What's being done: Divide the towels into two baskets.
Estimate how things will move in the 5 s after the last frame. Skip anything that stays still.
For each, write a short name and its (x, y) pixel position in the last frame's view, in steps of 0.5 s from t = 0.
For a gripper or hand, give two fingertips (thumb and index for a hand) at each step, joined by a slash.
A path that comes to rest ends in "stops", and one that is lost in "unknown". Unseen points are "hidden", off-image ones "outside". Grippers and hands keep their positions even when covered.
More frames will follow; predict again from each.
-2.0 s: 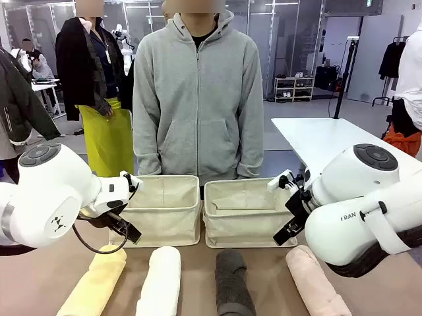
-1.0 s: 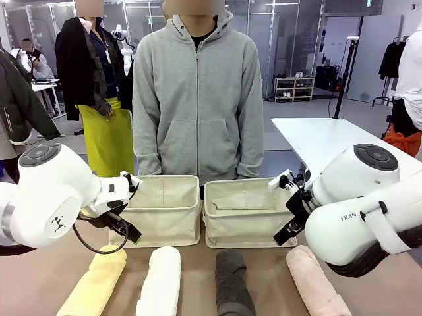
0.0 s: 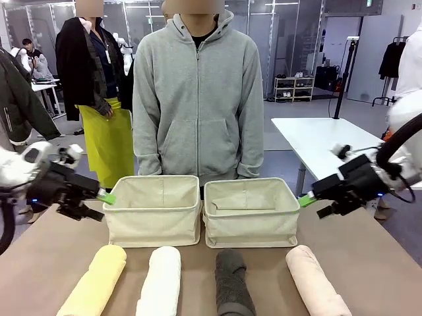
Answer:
human hand on the left: outside outside outside outside (174, 171)/(165, 178) (169, 165)/(159, 179) (165, 166)/(156, 181) (158, 166)/(150, 182) (152, 166)/(145, 183) stops
robot's left gripper: (116, 205)/(105, 218) (38, 194)/(38, 218) outside outside outside outside outside (18, 204)/(5, 222) (73, 225)/(52, 231) (94, 246)/(70, 247) (106, 262)/(79, 263)
robot's right gripper: (316, 216)/(299, 205) (392, 219)/(388, 192) outside outside stops

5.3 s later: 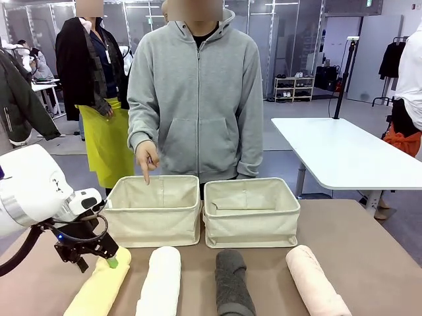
rolled yellow towel: (98, 286) (99, 286) (101, 287) (102, 288) (78, 275) (57, 266) (54, 256) (72, 235) (109, 196) (137, 184) (150, 193)
human hand on the left: (154, 168)/(148, 184) (155, 168)/(148, 184) (156, 168)/(149, 184) (156, 168)/(150, 184) (156, 168)/(149, 184) (156, 168)/(148, 184) (156, 168)/(149, 185) (157, 169)/(150, 185) (160, 169)/(153, 186) (163, 169)/(157, 185) outside
robot's left gripper: (114, 267)/(87, 269) (120, 274)/(93, 277) (120, 280)/(101, 281) (117, 279)/(109, 280) (107, 262)/(97, 262) (79, 245)/(73, 243) (81, 251)/(75, 249) (96, 221)/(93, 215) (129, 192)/(129, 183) (156, 182)/(156, 175) (166, 198)/(167, 188)

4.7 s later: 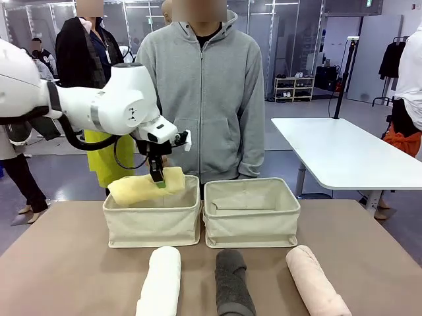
rolled yellow towel: (146, 186) (153, 198) (160, 212) stops
human hand on the left: (164, 169)/(158, 185) outside outside outside outside outside outside outside outside (177, 155)/(175, 165) (166, 165)/(158, 180)
robot's left gripper: (162, 187)/(163, 180) (164, 200)/(166, 185) (165, 198)/(166, 183) (165, 199)/(166, 184) (165, 199)/(167, 184) (163, 191)/(162, 178) (114, 181)/(113, 178) (37, 195)/(44, 206) outside/(7, 240) stops

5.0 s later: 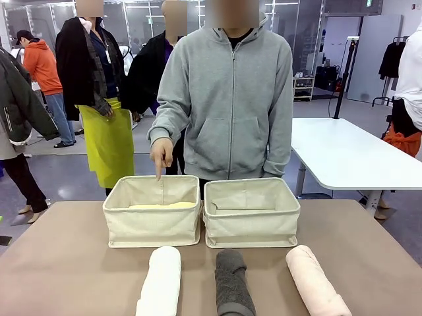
rolled white towel: (160, 285) (160, 285) (160, 285) (160, 285) (160, 285) (160, 285) (160, 285) (162, 282) (145, 273) (117, 260) (113, 239)
robot's left gripper: outside/(9, 241) (10, 220)/(16, 238) (83, 232)/(70, 250) (140, 246)/(120, 262) (160, 260)/(138, 274) (172, 275)/(149, 288) (173, 287)/(157, 295) (171, 286)/(163, 291) (156, 265)/(148, 267) (108, 262)/(107, 256) (109, 259)/(109, 252)

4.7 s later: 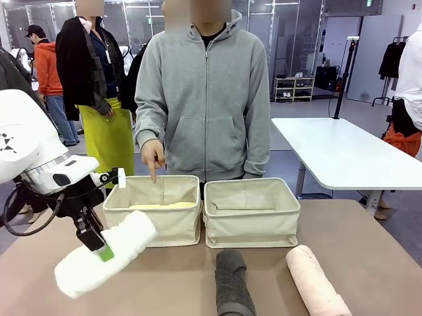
rolled white towel: (105, 254) (118, 229) (131, 204) (143, 185) (147, 190) (151, 195) (155, 199) stops
robot's left gripper: (110, 258)/(110, 251) (105, 242)/(106, 234) (122, 189)/(125, 180) (141, 190)/(144, 183) (147, 198)/(152, 183) (148, 196)/(153, 180) (148, 196)/(154, 178) (149, 197)/(154, 179) (147, 186)/(149, 171) (86, 182)/(86, 178) (14, 212)/(16, 222)

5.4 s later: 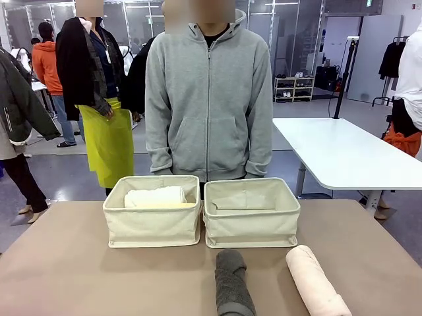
human hand on the left: outside outside (167, 157)/(160, 168) (168, 161)/(161, 174) (168, 164)/(162, 179) (164, 163)/(159, 178) (162, 164)/(156, 179) stops
robot's right gripper: outside outside outside outside outside (402, 239)/(386, 218) (350, 242)/(328, 230) (323, 257)/(297, 252) (313, 267)/(285, 267) (308, 275)/(288, 278) (301, 274)/(293, 275)

